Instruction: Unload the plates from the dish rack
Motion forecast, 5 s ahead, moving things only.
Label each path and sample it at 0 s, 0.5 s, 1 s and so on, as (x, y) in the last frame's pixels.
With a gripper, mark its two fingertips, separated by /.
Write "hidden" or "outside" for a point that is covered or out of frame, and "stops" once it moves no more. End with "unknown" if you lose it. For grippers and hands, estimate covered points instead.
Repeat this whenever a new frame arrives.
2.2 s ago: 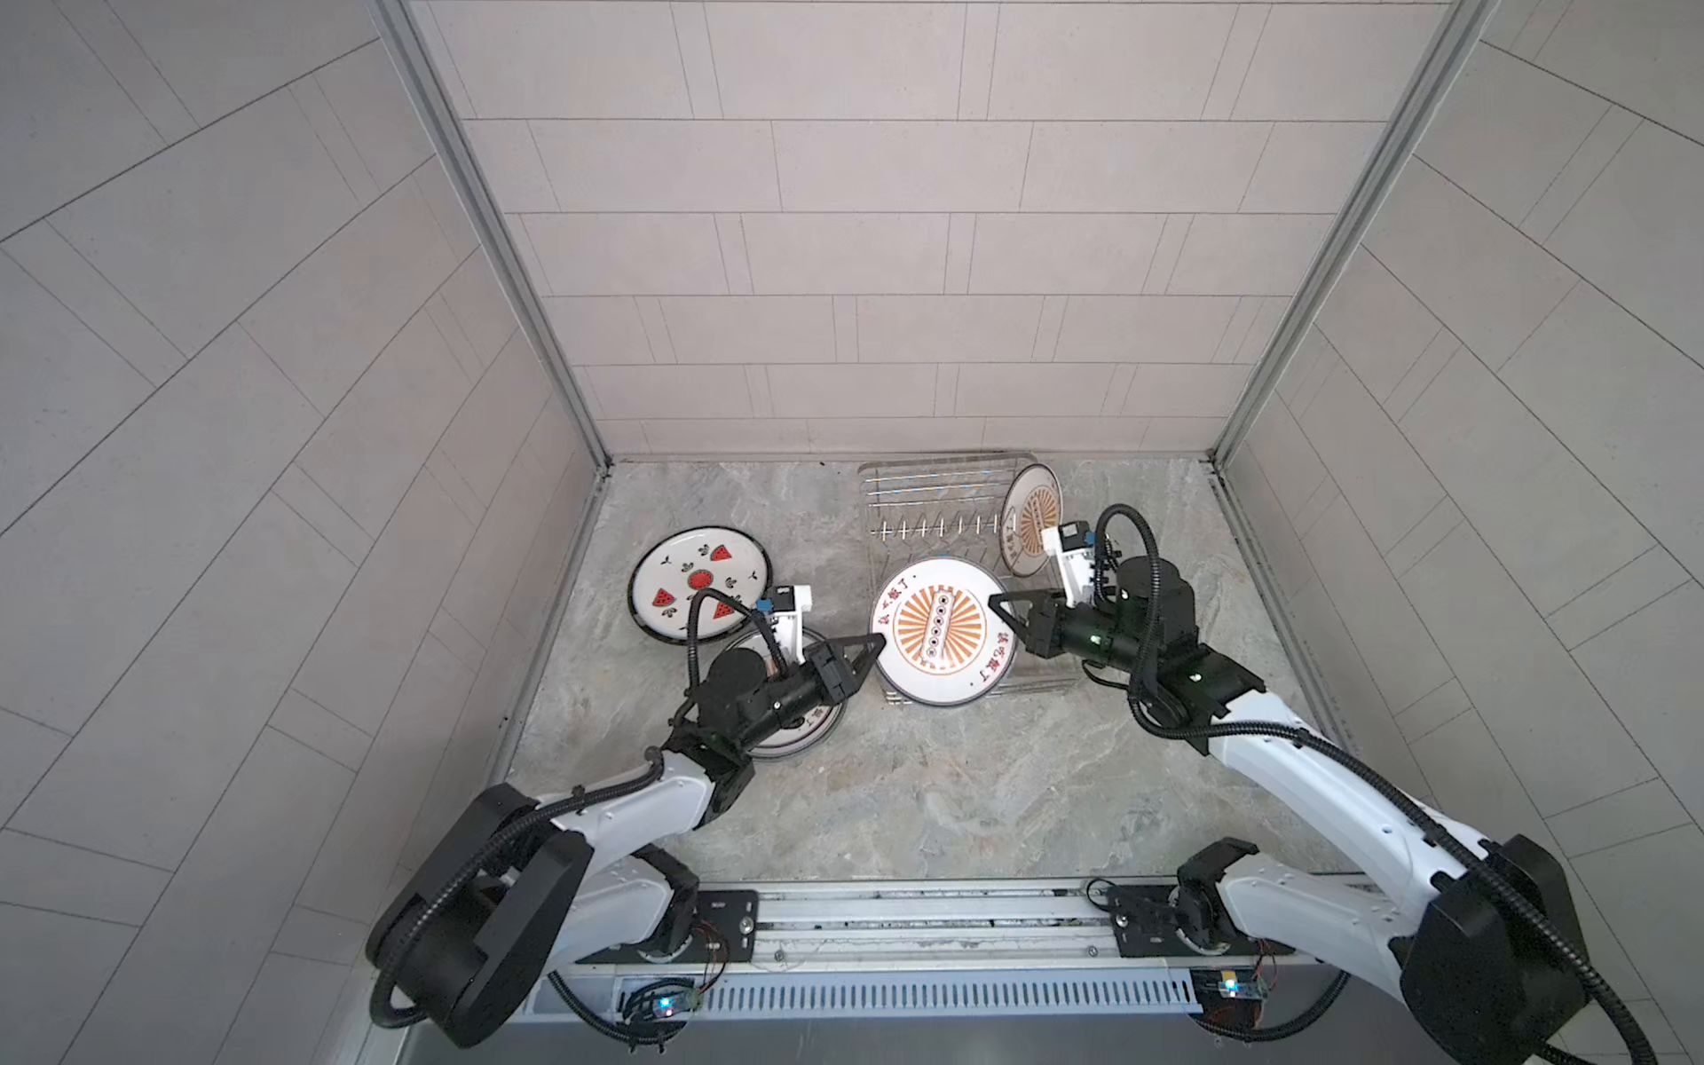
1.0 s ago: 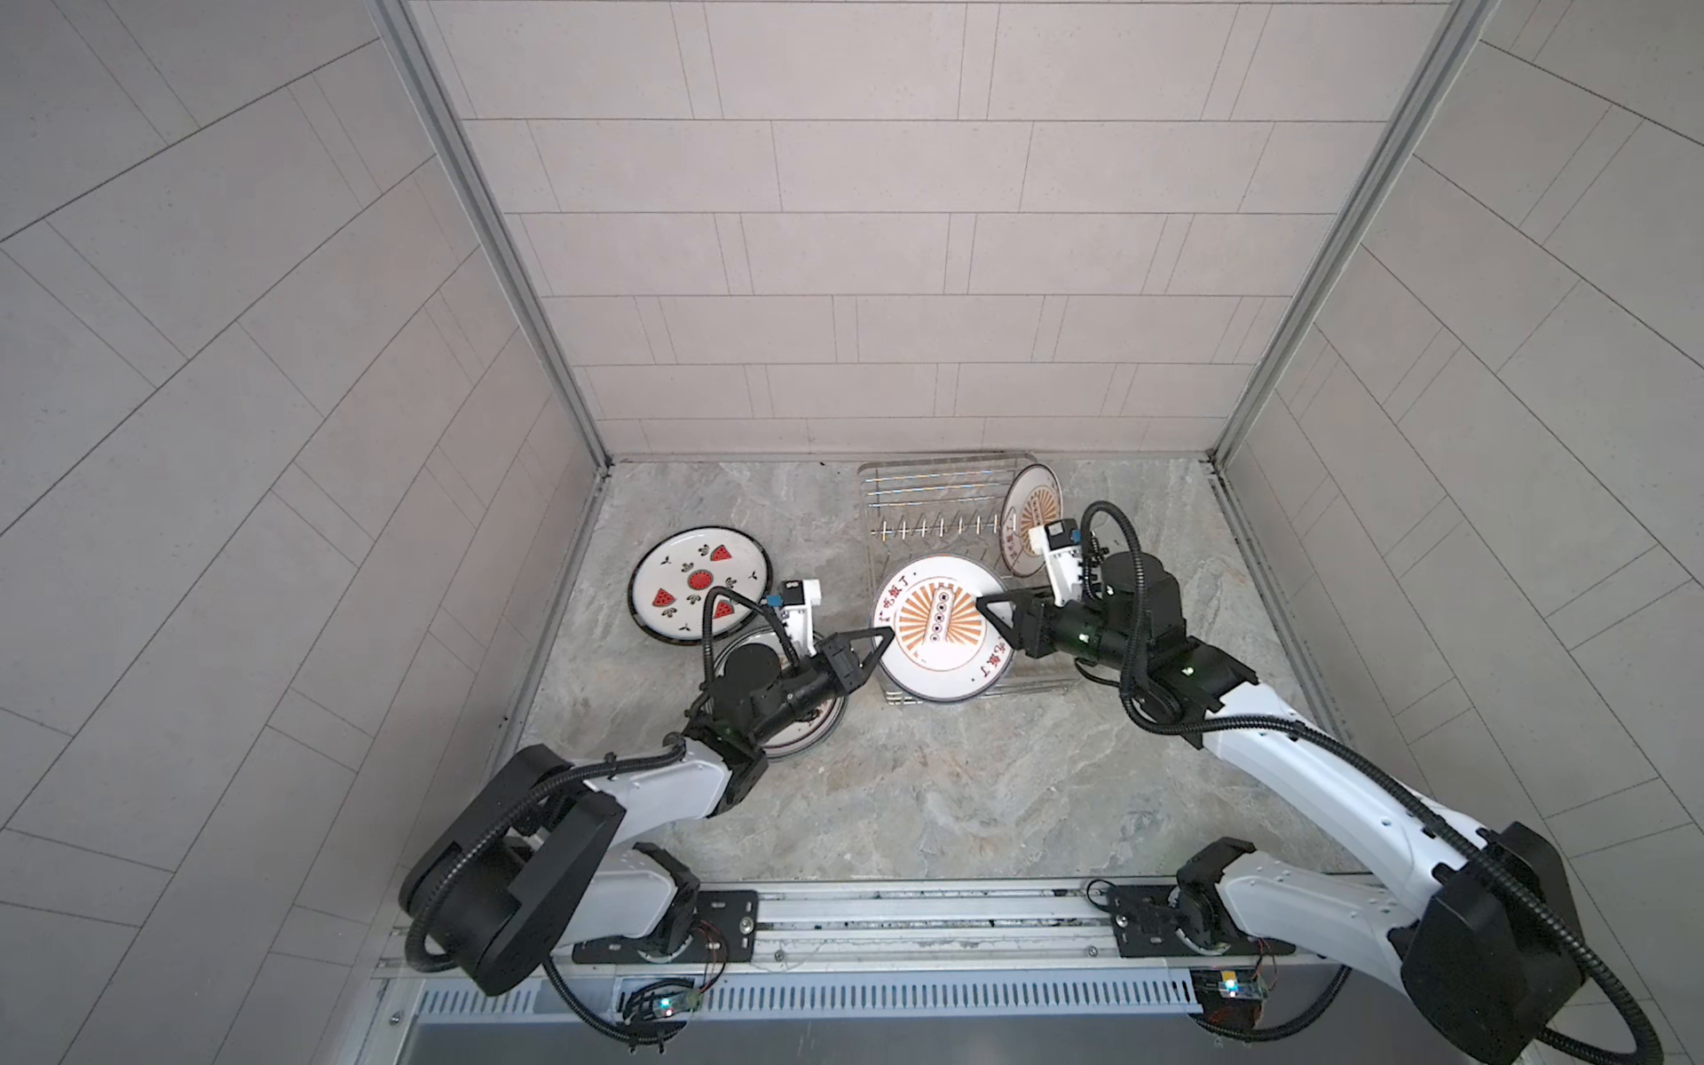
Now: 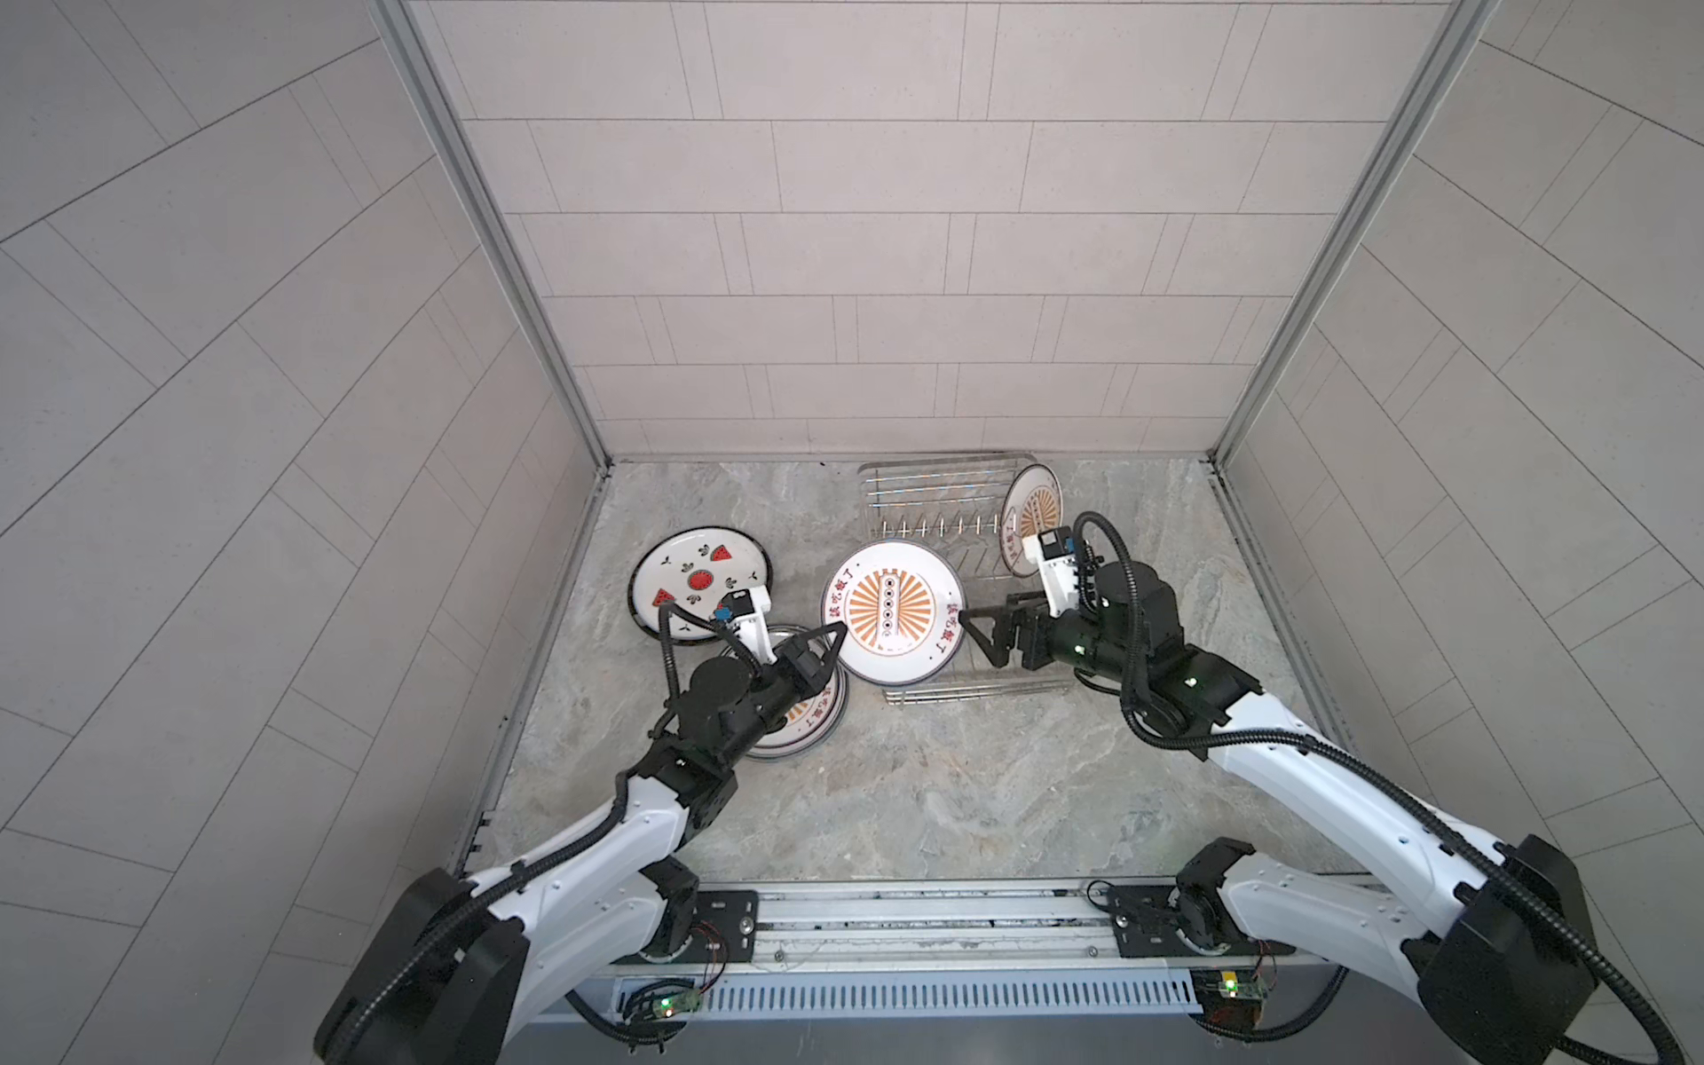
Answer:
white plate with orange sunburst: (895, 612) (828, 607) (790, 640) (760, 669) (767, 683) stops
left gripper: (847, 623)/(844, 631) (783, 628)/(783, 636) (749, 664)/(750, 672) (724, 695)/(726, 703) (732, 706)/(732, 714) (732, 706)/(733, 716) (731, 698)/(735, 714) (734, 695)/(736, 712) (735, 693)/(735, 711) (748, 668)/(749, 695) (796, 627)/(794, 674)
right gripper: (958, 612)/(996, 663) (924, 634)/(964, 687) (878, 654)/(918, 703) (841, 671)/(880, 716) (838, 671)/(875, 716) (836, 671)/(873, 714) (836, 671)/(873, 714) (837, 672)/(875, 716) (845, 671)/(884, 718) (887, 635)/(920, 687) (963, 561)/(982, 617)

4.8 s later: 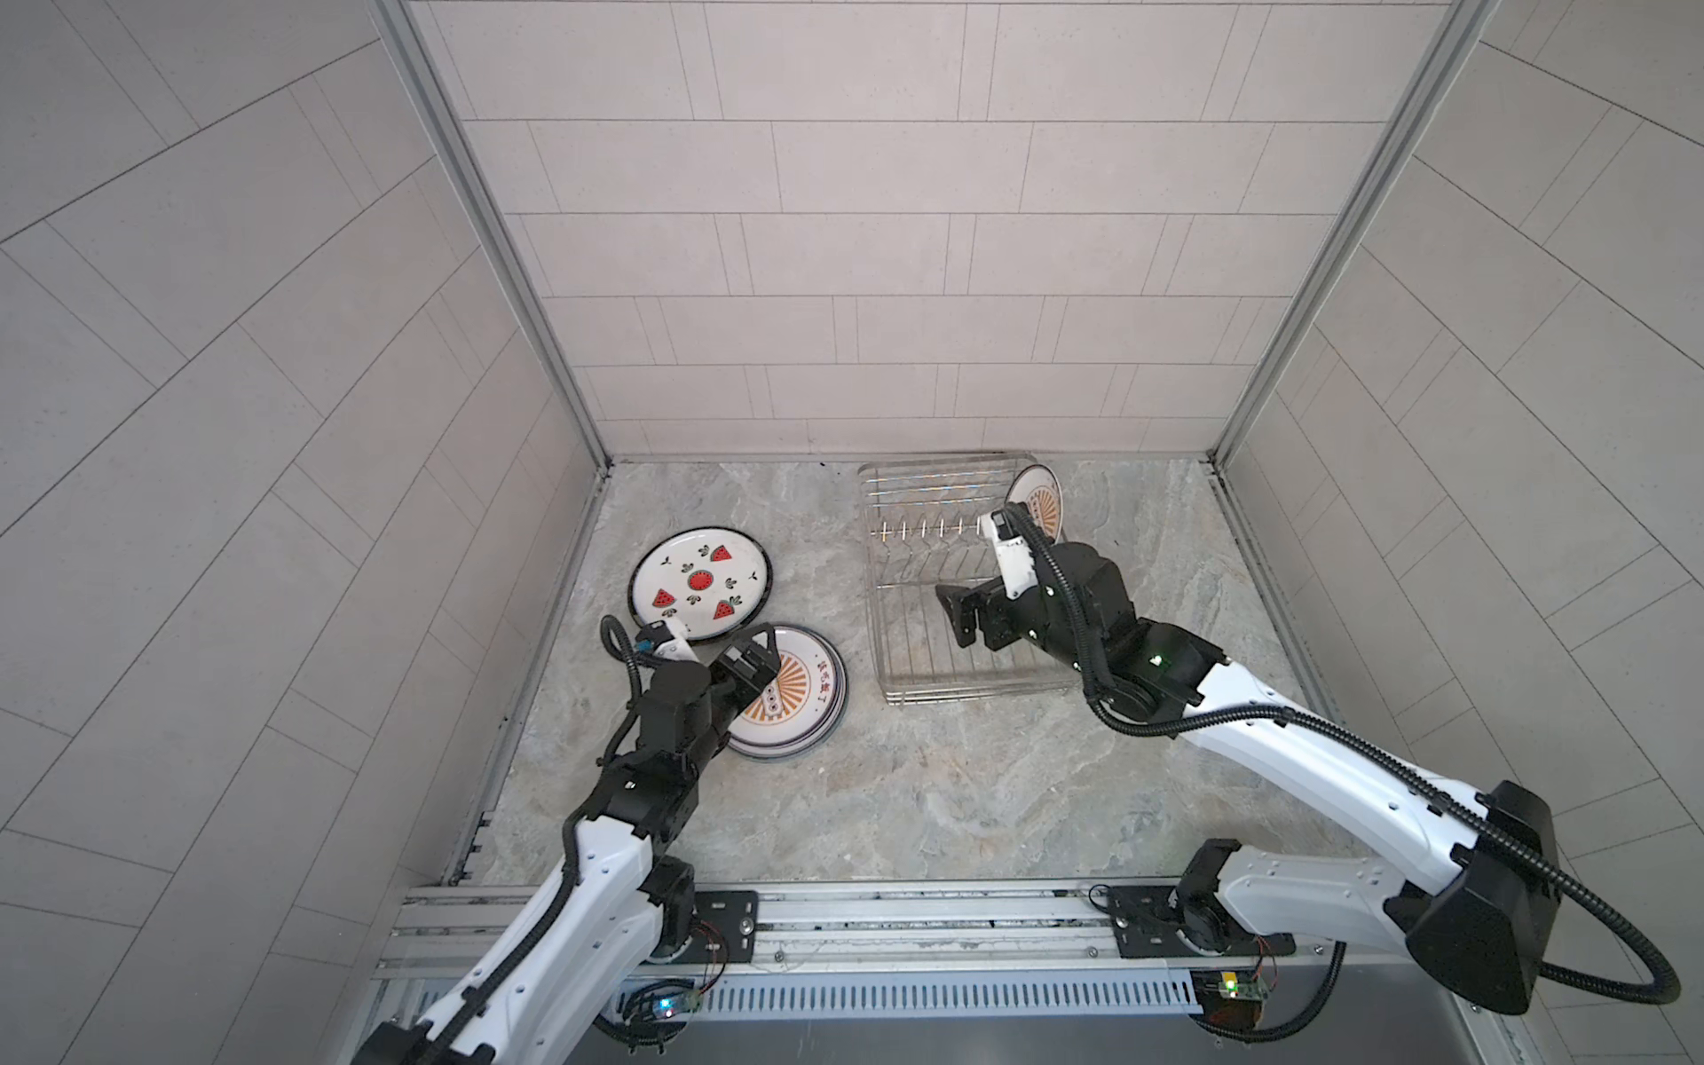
white plate with orange sunburst: (1030, 519) (1030, 519) (1030, 519) (1030, 519) (1030, 518) (1029, 517) (1031, 523) (1037, 533) (1043, 544) (978, 584) (946, 621)
left gripper: (772, 628)/(775, 671) (831, 625)/(822, 679) (855, 623)/(841, 682) (855, 623)/(841, 682) (853, 621)/(841, 682) (850, 620)/(840, 682) (848, 622)/(837, 683) (846, 623)/(834, 686) (844, 625)/(831, 689) (863, 636)/(837, 702) (887, 658)/(847, 727)
right gripper: (934, 586)/(961, 644) (1007, 525)/(1012, 576) (1033, 497)/(1031, 543) (1027, 492)/(1027, 534) (1025, 491)/(1025, 528) (1023, 497)/(1025, 527) (1033, 511)/(1034, 536) (1050, 529)/(1048, 552) (1067, 548)/(1062, 567) (1017, 570)/(1020, 583) (993, 601)/(998, 611)

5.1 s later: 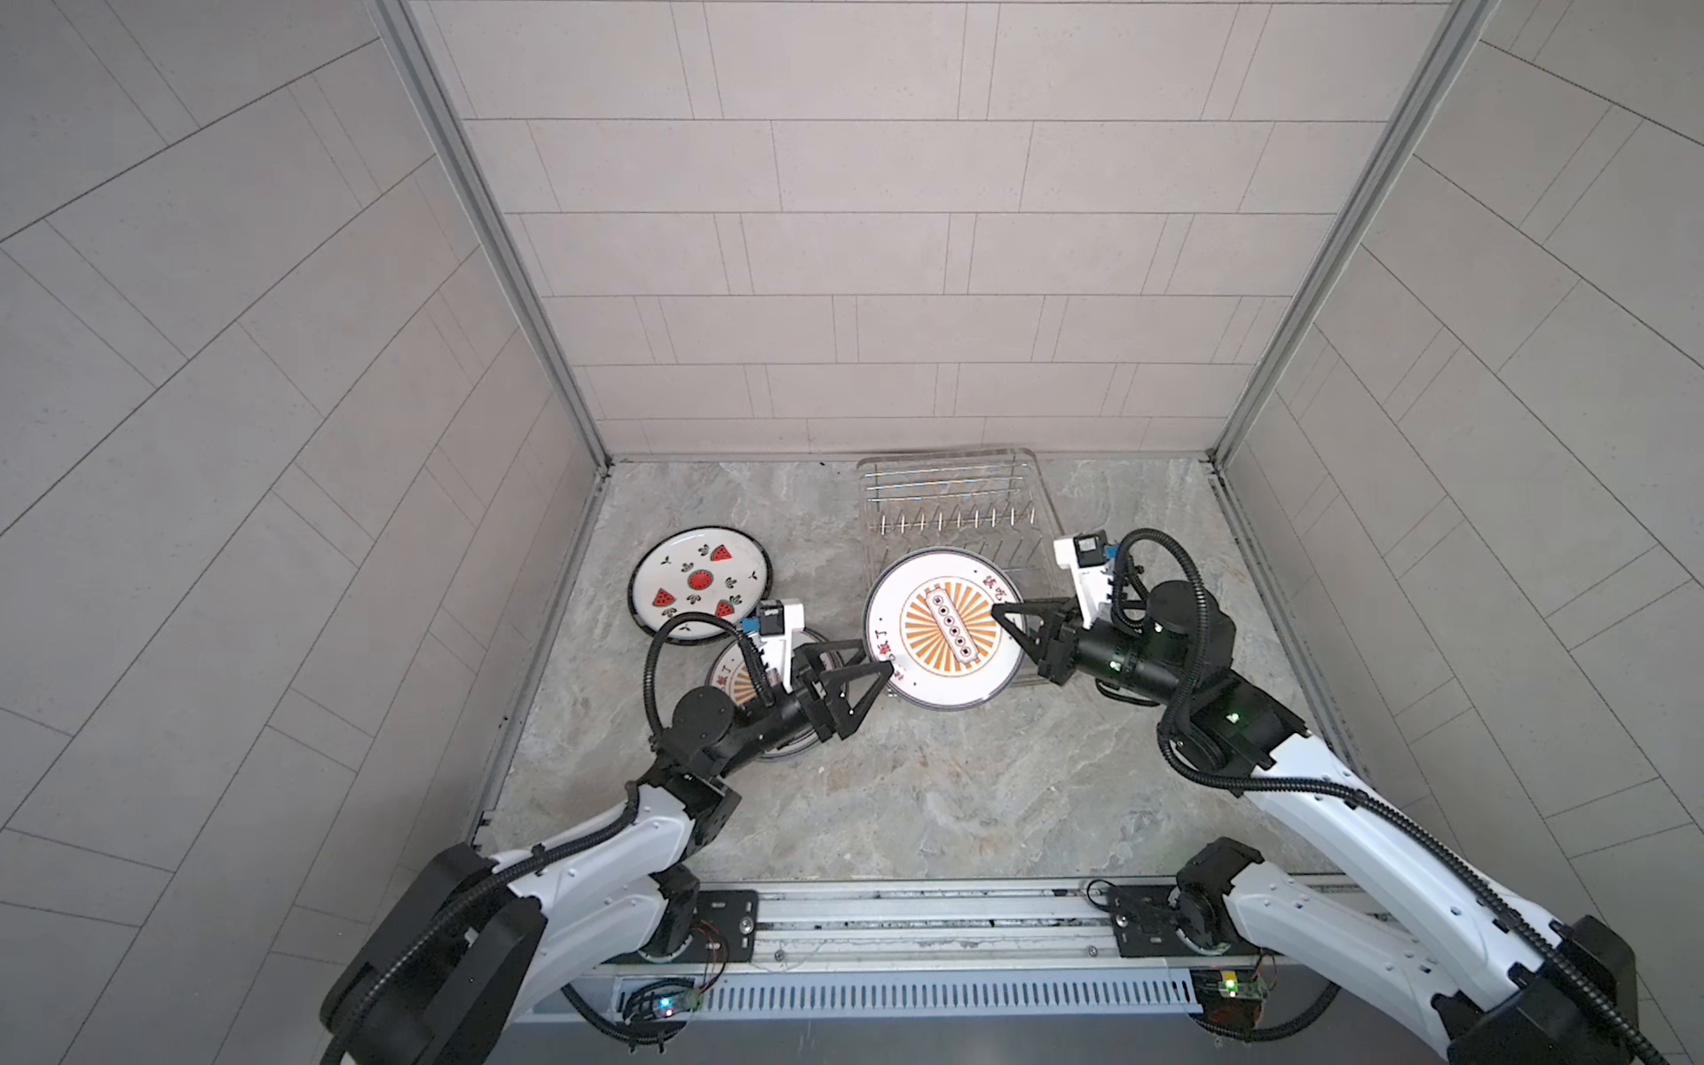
white plate with orange sunburst: (942, 628) (942, 634) (936, 640) (929, 647) (933, 644) (928, 641) (901, 633) (859, 626) (811, 619) (784, 628) (765, 646)
left gripper: (892, 663)/(849, 732) (892, 660)/(863, 708) (891, 655)/(872, 684) (889, 650)/(881, 660) (893, 647)/(888, 655) (889, 645)/(884, 653) (865, 642)/(861, 650) (823, 642)/(822, 650) (783, 640)/(783, 648) (757, 650)/(757, 658) (739, 667)/(739, 675)
right gripper: (991, 607)/(996, 618) (988, 610)/(993, 620) (980, 614)/(985, 623) (972, 618)/(977, 626) (972, 617)/(980, 627) (963, 625)/(988, 655) (949, 632)/(995, 689) (939, 635)/(980, 693) (915, 636)/(955, 693) (879, 638)/(919, 690) (849, 653)/(891, 704)

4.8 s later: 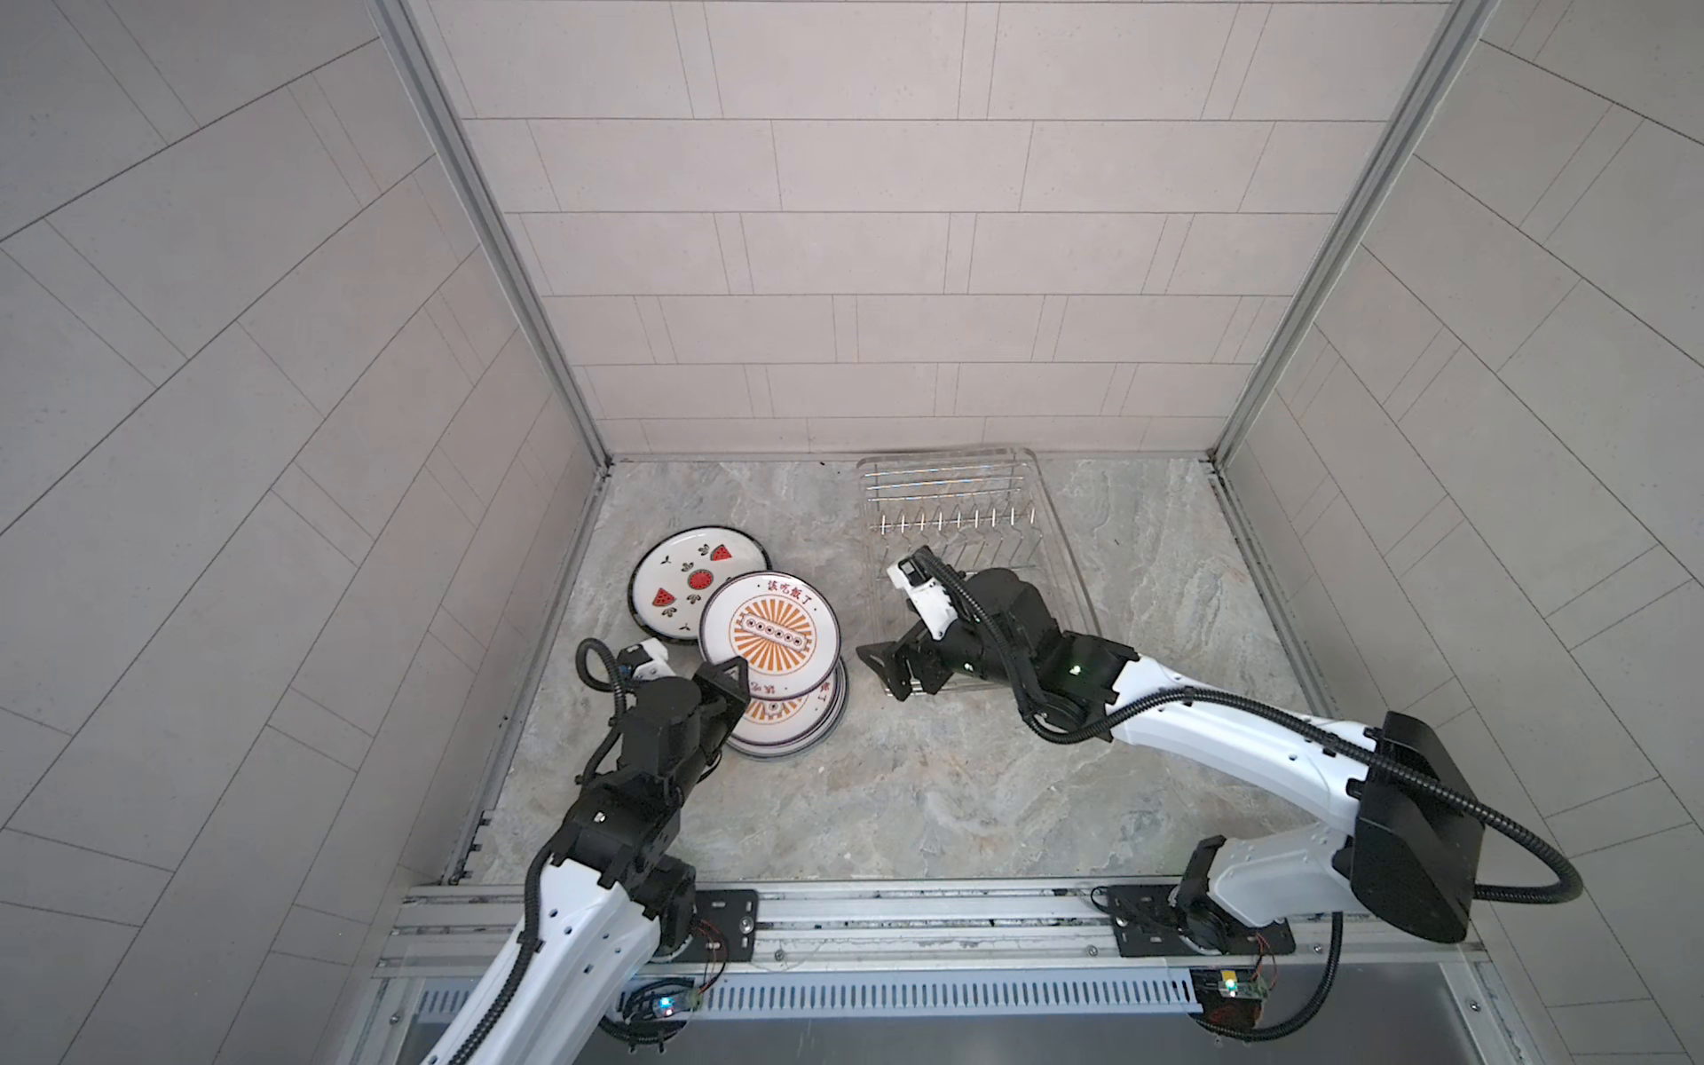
white plate with orange sunburst: (770, 636) (760, 661) (765, 674) (769, 685) stops
left gripper: (743, 658)/(743, 666) (736, 682)/(736, 690) (741, 695)/(741, 703) (745, 705)/(745, 713) (750, 701)/(748, 716) (749, 696)/(748, 719) (738, 698)/(738, 724) (710, 679)/(725, 709) (704, 598)/(735, 643) (706, 539)/(691, 600) (683, 578)/(592, 630)
right gripper: (857, 647)/(900, 698) (838, 659)/(881, 710) (837, 656)/(879, 707) (836, 655)/(879, 706) (836, 655)/(879, 706) (838, 655)/(879, 706) (840, 657)/(880, 707) (866, 633)/(905, 688) (988, 552)/(1003, 608) (1115, 522)/(1106, 569) (1126, 604)/(1207, 628)

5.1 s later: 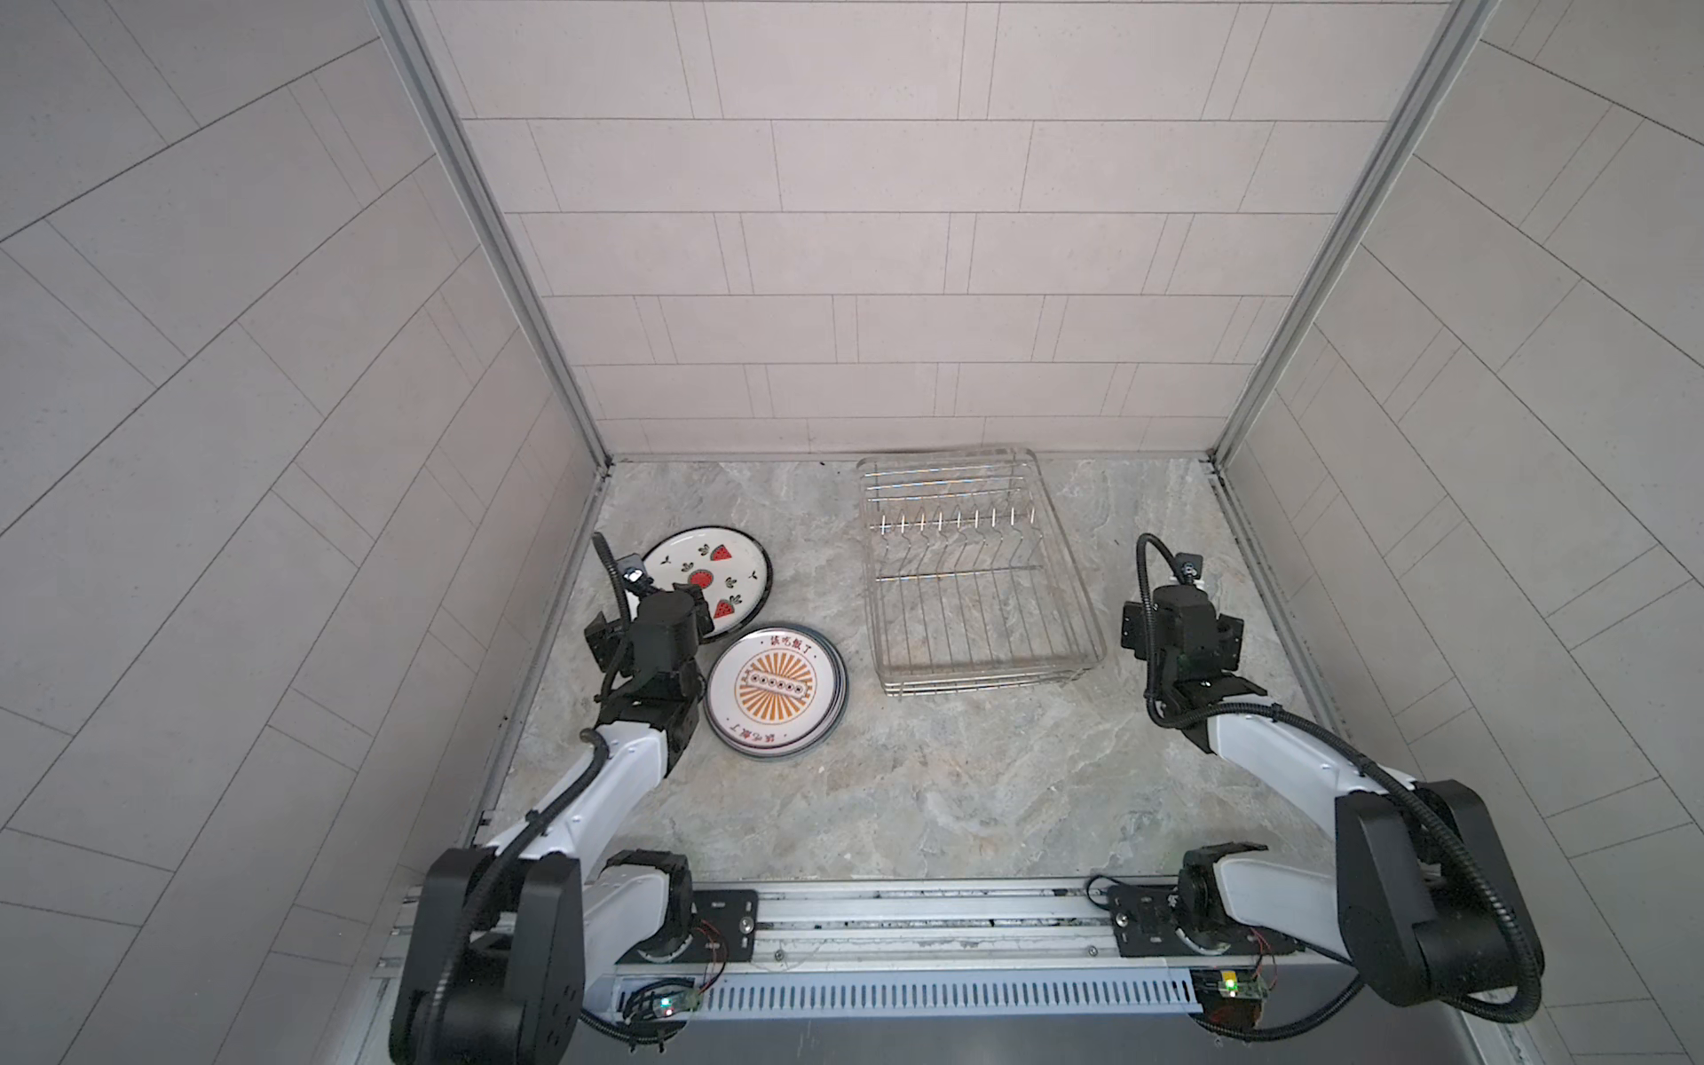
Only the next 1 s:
left gripper: (687, 583)/(594, 631) (715, 598)/(617, 633) (727, 599)/(626, 628)

